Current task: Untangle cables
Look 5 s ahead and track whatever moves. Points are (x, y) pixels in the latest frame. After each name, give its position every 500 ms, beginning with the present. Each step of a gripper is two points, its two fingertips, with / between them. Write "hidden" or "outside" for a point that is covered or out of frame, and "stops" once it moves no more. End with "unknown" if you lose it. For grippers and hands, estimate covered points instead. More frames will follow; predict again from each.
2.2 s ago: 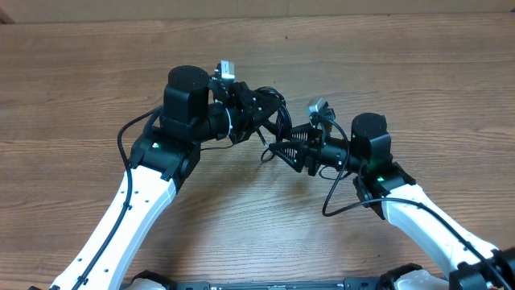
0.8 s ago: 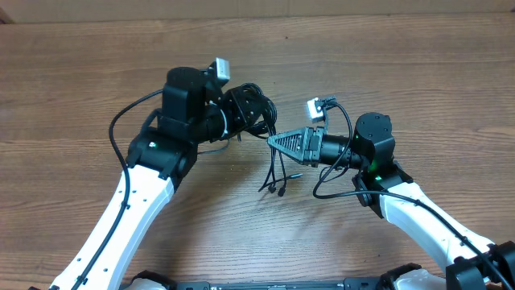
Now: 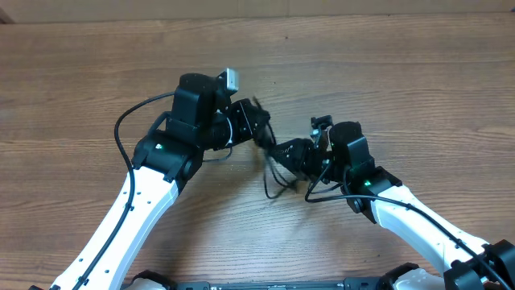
short black cable: (266, 139) (235, 178) (237, 180) (237, 180) (237, 180) (237, 181) (238, 177) (247, 169) (258, 160) (265, 155) (265, 157)
black cable with silver plugs: (272, 157) (244, 182) (245, 183) (245, 183) (245, 183) (245, 183) (247, 181) (254, 175) (266, 170) (274, 167) (276, 166)
long black USB cable: (274, 163) (251, 185) (253, 185) (253, 185) (253, 185) (252, 185) (253, 183) (260, 179) (271, 176) (279, 174) (281, 172)
robot's left gripper: (266, 117)/(267, 117) (233, 135)/(246, 127) (210, 162)/(222, 153) (209, 171)/(219, 163) (213, 170)/(222, 164) (212, 169)/(217, 165) (214, 169)/(214, 169) (226, 148)/(226, 148) (246, 143)/(246, 143) (263, 133)/(263, 133) (257, 108)/(257, 108)
robot's right gripper: (270, 152)/(277, 157) (274, 162)/(294, 171) (275, 164)/(298, 174) (276, 166)/(299, 176) (276, 166)/(299, 177) (276, 166)/(299, 177) (273, 170)/(294, 180) (262, 175)/(278, 188) (257, 163)/(270, 177) (274, 161)/(287, 177) (281, 165)/(295, 182)

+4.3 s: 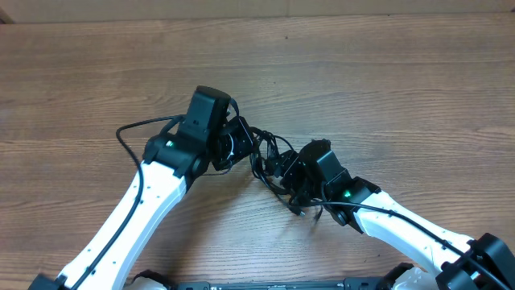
short black cable: (266, 155) (265, 156) (264, 158) (266, 160) (269, 162) (273, 158) (275, 146) (260, 133) (240, 120) (221, 107) (221, 110)
black cable with silver plugs: (274, 168) (276, 167) (278, 166) (279, 165) (281, 167) (285, 167) (284, 159) (271, 151) (256, 144) (241, 137) (242, 136)
long black USB cable: (278, 175) (280, 173) (282, 171) (284, 170) (285, 171) (287, 169) (284, 160) (267, 150) (247, 140) (227, 131) (227, 138)
robot's left gripper: (255, 141)/(256, 141) (266, 119)/(266, 119) (228, 130)/(233, 127) (226, 165)/(248, 147) (255, 167)/(259, 163) (262, 159)/(263, 158) (277, 123)/(277, 122) (233, 88)/(233, 88) (189, 71)/(189, 71) (218, 97)/(219, 96) (250, 134)/(256, 133)
robot's right gripper: (270, 164)/(283, 180) (278, 163)/(292, 180) (288, 176)/(303, 192) (286, 173)/(304, 192) (287, 172)/(306, 191) (284, 172)/(303, 191) (283, 172)/(301, 192) (286, 171)/(304, 193) (307, 162)/(324, 187) (303, 162)/(322, 187) (310, 158)/(332, 185)

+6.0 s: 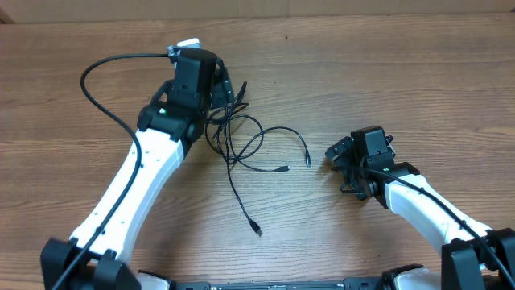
short black cable: (230, 122) (230, 122) (229, 122) (228, 118) (225, 112) (225, 108) (239, 117) (245, 121) (229, 111) (222, 111) (231, 117)
black cable with silver plugs: (250, 137) (250, 137) (250, 137) (250, 137) (249, 136) (249, 135) (257, 135) (272, 129) (275, 115) (269, 115) (269, 120)
long black USB cable: (237, 160) (237, 160) (237, 160) (237, 159) (237, 159) (239, 159) (249, 166) (272, 162) (298, 142) (289, 141) (278, 163)
robot's left gripper: (188, 88)/(219, 78) (201, 116)/(214, 105) (200, 118)/(210, 109) (204, 119)/(210, 113) (211, 112)/(211, 112) (208, 103)/(209, 103) (237, 117)/(238, 117) (251, 121)/(251, 121) (210, 97)/(210, 97) (212, 94)/(213, 94) (245, 107)/(245, 107)
robot's right gripper: (333, 152)/(354, 180) (334, 154)/(355, 183) (334, 154)/(356, 183) (334, 154)/(356, 183) (328, 167)/(355, 191) (295, 154)/(317, 171) (260, 149)/(281, 153) (301, 153)/(330, 168) (342, 156)/(371, 179) (302, 139)/(330, 154) (270, 120)/(287, 135)

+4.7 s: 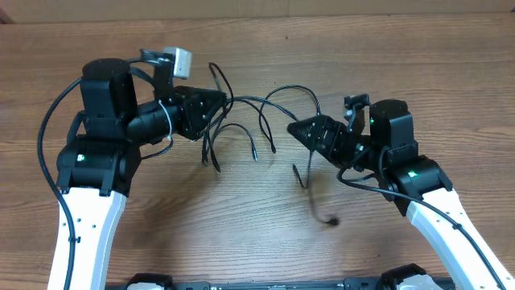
short black cable: (220, 111) (237, 121) (234, 112) (231, 104) (234, 108) (245, 118) (235, 111) (211, 96) (209, 92) (213, 95) (217, 91)
black cable with silver plugs: (267, 115) (270, 122) (284, 118) (299, 114) (291, 113) (279, 118) (278, 124) (278, 130) (275, 134) (274, 135) (273, 145)
long black USB cable: (282, 143) (275, 176) (285, 161) (295, 146) (297, 143) (296, 149) (290, 152) (280, 153) (281, 153) (281, 152) (285, 149)
robot's left gripper: (226, 97)/(226, 97) (256, 113)/(256, 113) (264, 116)/(264, 116) (243, 97)/(244, 97) (221, 88)/(221, 88) (256, 110)/(256, 110) (267, 93)/(267, 93) (184, 49)/(185, 49) (188, 44)/(188, 44) (181, 36)/(181, 36) (181, 33)/(181, 33)
robot's right gripper: (290, 128)/(311, 142) (258, 122)/(275, 138) (308, 119)/(335, 142) (371, 108)/(397, 138) (333, 133)/(358, 159) (267, 115)/(286, 139) (262, 114)/(280, 141) (336, 139)/(358, 167) (324, 114)/(352, 136) (242, 131)/(273, 131) (233, 121)/(257, 114)

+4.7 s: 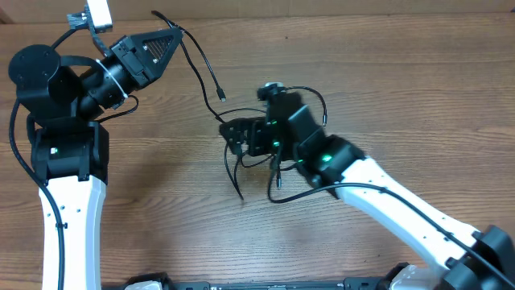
short black cable: (214, 98) (219, 86) (184, 77) (133, 90) (72, 65) (55, 95) (50, 105) (50, 104) (50, 101) (50, 101) (49, 81)
black cable with silver plugs: (274, 135) (273, 151) (292, 152) (301, 150) stops
long black USB cable: (280, 152) (288, 146) (317, 137) (332, 135) stops
robot's left gripper: (180, 35)/(180, 35) (163, 30)/(163, 30) (69, 37)/(69, 37) (45, 53)/(45, 53) outside outside (77, 53)/(90, 51) (71, 67)/(103, 69) (58, 83)/(85, 85) (70, 94)/(73, 94) (52, 82)/(53, 82)
robot's right gripper: (228, 128)/(262, 125) (263, 121)/(287, 118) (328, 114)/(354, 121) (353, 113)/(380, 126) (345, 115)/(373, 128) (333, 116)/(361, 129) (326, 118)/(353, 132) (324, 118)/(354, 133) (324, 119)/(354, 134) (324, 120)/(355, 136) (325, 125)/(355, 140)

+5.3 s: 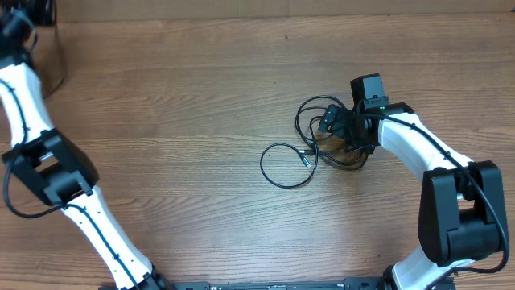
short black cable: (48, 68) (79, 64) (103, 60) (110, 53) (106, 53) (105, 53) hidden (105, 53) stops
robot's left gripper: outside (68, 21)/(68, 21) (43, 39)/(44, 39) (69, 53)/(103, 37) (129, 43)/(157, 28) (147, 44)/(189, 44) (180, 23)/(231, 32) (254, 103)/(291, 112) (289, 129)/(323, 130) (304, 136)/(319, 135) (312, 134)/(318, 134)
robot's right gripper: (323, 124)/(354, 140) (323, 127)/(354, 143) (323, 125)/(354, 141) (311, 127)/(336, 141) (309, 133)/(339, 147) (362, 131)/(403, 145) (376, 154)/(420, 169) (380, 146)/(423, 164) (368, 154)/(409, 176) (363, 160)/(404, 182) (363, 160)/(404, 181)

